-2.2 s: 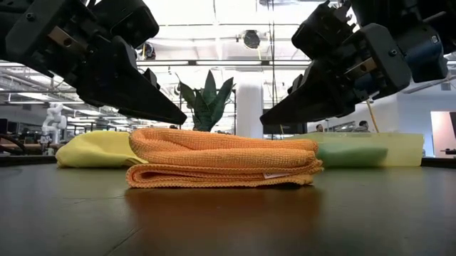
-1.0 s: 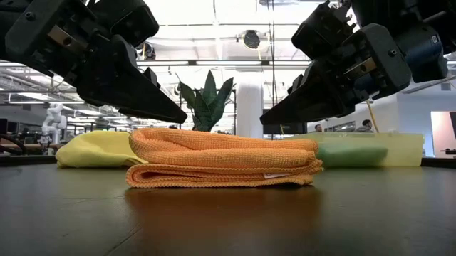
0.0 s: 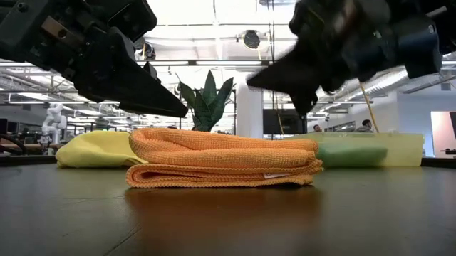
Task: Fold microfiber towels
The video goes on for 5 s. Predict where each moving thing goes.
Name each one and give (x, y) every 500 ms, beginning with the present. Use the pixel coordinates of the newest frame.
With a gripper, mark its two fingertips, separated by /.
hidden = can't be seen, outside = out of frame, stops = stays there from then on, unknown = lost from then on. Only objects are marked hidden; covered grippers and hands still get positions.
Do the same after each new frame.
orange microfiber towel: (224, 159) (224, 159) (224, 159) (233, 163) (259, 150) (333, 102) (377, 99) (370, 144) (375, 148) (379, 152) (383, 154)
left gripper: (185, 114)/(182, 113) (168, 109)/(165, 107) (153, 116)/(151, 114) stops
right gripper: (248, 82)/(301, 113) (168, 64)/(245, 94) (202, 133)/(218, 131) (238, 178)/(237, 148) (255, 155)/(262, 136) (323, 89)/(329, 88) (365, 92)/(370, 90) (367, 137)/(374, 135) (374, 143)/(380, 141) (380, 148)/(385, 146) (381, 147)/(388, 145)

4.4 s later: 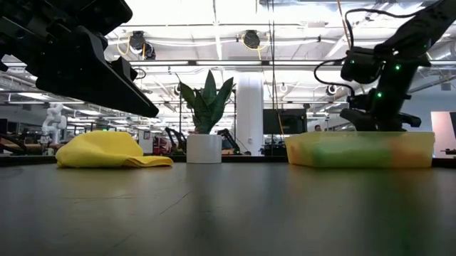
translucent yellow plastic bin: (360, 149) (360, 149) (360, 149) (355, 149) (355, 149) (349, 149) stops
green microfiber towel: (348, 155) (348, 155) (347, 155) (343, 155) (343, 155) (336, 155) stops
left gripper: (156, 114)/(153, 113) (156, 114)/(153, 113) (156, 114)/(153, 113) (156, 114)/(153, 113) (156, 114)/(153, 113) (156, 114)/(153, 113) (156, 114)/(153, 113) (156, 114)/(153, 113) (157, 112)/(154, 112) (159, 110)/(156, 110) (143, 110)/(142, 109)
right gripper: (380, 148)/(385, 146) (381, 147)/(387, 145) (380, 147)/(387, 145) (371, 148)/(379, 146) (381, 149)/(389, 147) (372, 145)/(380, 144) (349, 124)/(360, 123) (325, 97)/(338, 98) (307, 81)/(354, 97) (290, 82)/(339, 98) (269, 99)/(320, 113)

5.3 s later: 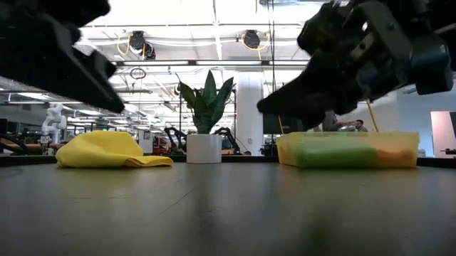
yellow microfiber towel: (108, 151) (108, 151) (118, 138) (131, 122) (125, 111) (107, 127) (117, 149) (118, 159) (127, 149) (166, 104) (201, 123)
left gripper: (120, 110)/(122, 108) (83, 114)/(86, 112) (99, 92)/(100, 90) (127, 63)/(127, 61) (138, 35)/(138, 34) (134, 58)/(152, 60) (121, 83)/(136, 84) (41, 116)/(86, 101) (98, 115)/(126, 93) (175, 22)/(184, 18) (181, 35)/(186, 34)
right gripper: (259, 107)/(308, 128) (244, 125)/(299, 137) (242, 129)/(297, 139) (242, 129)/(297, 139) (245, 131)/(301, 138) (263, 123)/(317, 127) (268, 121)/(320, 125) (267, 124)/(320, 127) (266, 123)/(319, 127) (270, 79)/(327, 88) (291, 66)/(349, 79)

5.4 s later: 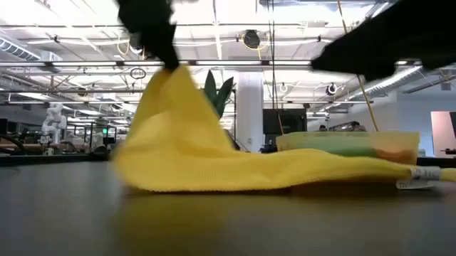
yellow microfiber towel: (228, 154) (220, 163) (216, 167) (215, 167) (213, 168) (211, 166) (207, 125) (216, 103) (228, 126) (227, 137) (223, 143)
left gripper: (172, 70)/(176, 68) (127, 112)/(132, 109) (98, 135)/(104, 132) (80, 145)/(86, 142) (68, 151)/(74, 148) (83, 146)/(89, 143) outside outside outside (151, 83)/(153, 81) (121, 108)/(124, 105)
right gripper: (312, 65)/(369, 79) (253, 123)/(265, 125) (263, 147)/(257, 144) (318, 148)/(313, 145) (365, 152)/(360, 147) (380, 169)/(369, 158) outside outside outside (302, 89)/(305, 86) (317, 112)/(320, 109)

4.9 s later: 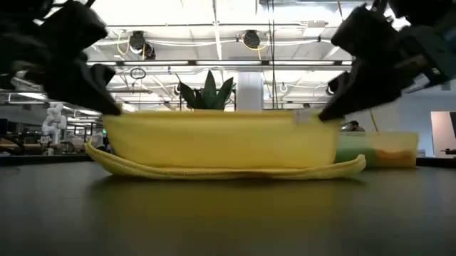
yellow microfiber towel: (224, 146) (220, 133) (216, 138) (212, 148) (209, 156) (206, 159) (205, 163) stops
left gripper: (117, 114)/(120, 112) (137, 81)/(139, 78) (128, 90)/(131, 87) (112, 108)/(115, 105) (91, 125)/(97, 120) (63, 140)/(77, 132) (56, 116)/(80, 114) (66, 95)/(89, 97) (71, 93)/(89, 94) (70, 92)/(89, 94) (75, 91)/(91, 93)
right gripper: (321, 119)/(323, 116) (305, 85)/(307, 83) (315, 105)/(316, 102) (331, 138)/(330, 134) (341, 152)/(339, 148) (341, 139)/(338, 136) (332, 109)/(342, 116) (326, 93)/(345, 106) stops

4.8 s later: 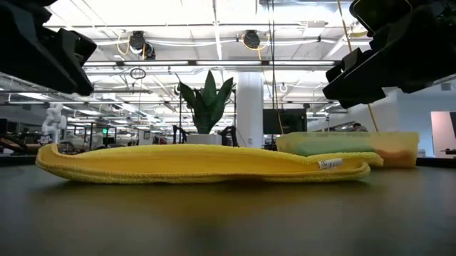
yellow microfiber towel: (205, 164) (205, 164) (205, 164) (205, 164) (205, 164) (205, 164) (205, 164) (205, 165) (205, 166) (204, 167) (223, 154)
left gripper: (73, 91)/(90, 93) (77, 90)/(93, 92) (80, 90)/(95, 92) (82, 90)/(97, 91) (95, 86)/(105, 85) (117, 81)/(121, 79) (105, 108)/(116, 107) (47, 143)/(72, 140) (53, 110)/(80, 112) (53, 142)/(76, 140) (60, 128)/(70, 125)
right gripper: (326, 93)/(345, 106) (326, 93)/(345, 106) (326, 93)/(345, 106) (326, 93)/(345, 106) (326, 93)/(345, 106) (324, 87)/(343, 103) (313, 54)/(337, 89) (301, 39)/(334, 82) (310, 92)/(318, 95) (361, 157)/(349, 147) (373, 131)/(368, 123)

